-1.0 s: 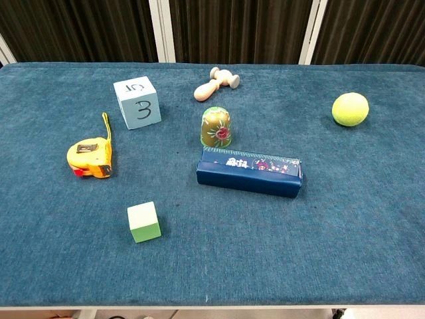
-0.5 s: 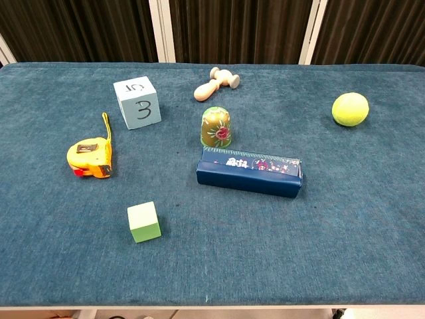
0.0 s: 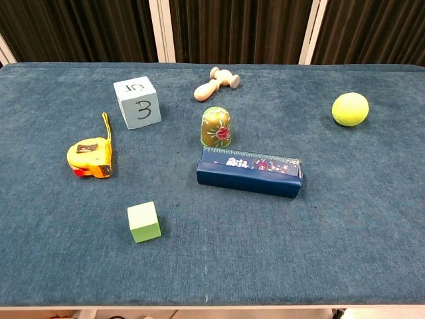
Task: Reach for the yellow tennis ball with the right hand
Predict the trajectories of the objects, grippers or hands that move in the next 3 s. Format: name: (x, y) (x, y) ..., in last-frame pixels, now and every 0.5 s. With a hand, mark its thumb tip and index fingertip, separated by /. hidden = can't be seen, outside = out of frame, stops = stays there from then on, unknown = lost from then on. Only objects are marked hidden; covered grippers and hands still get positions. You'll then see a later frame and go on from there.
yellow tennis ball: (350, 109) (350, 109) (350, 109) (350, 109) (350, 109) (349, 102) (349, 92)
black five-fingered robot hand: outside outside (410, 143)/(400, 94) (392, 140)/(383, 97) (365, 135)/(357, 97) (349, 122)/(344, 89) (347, 108)/(345, 78)

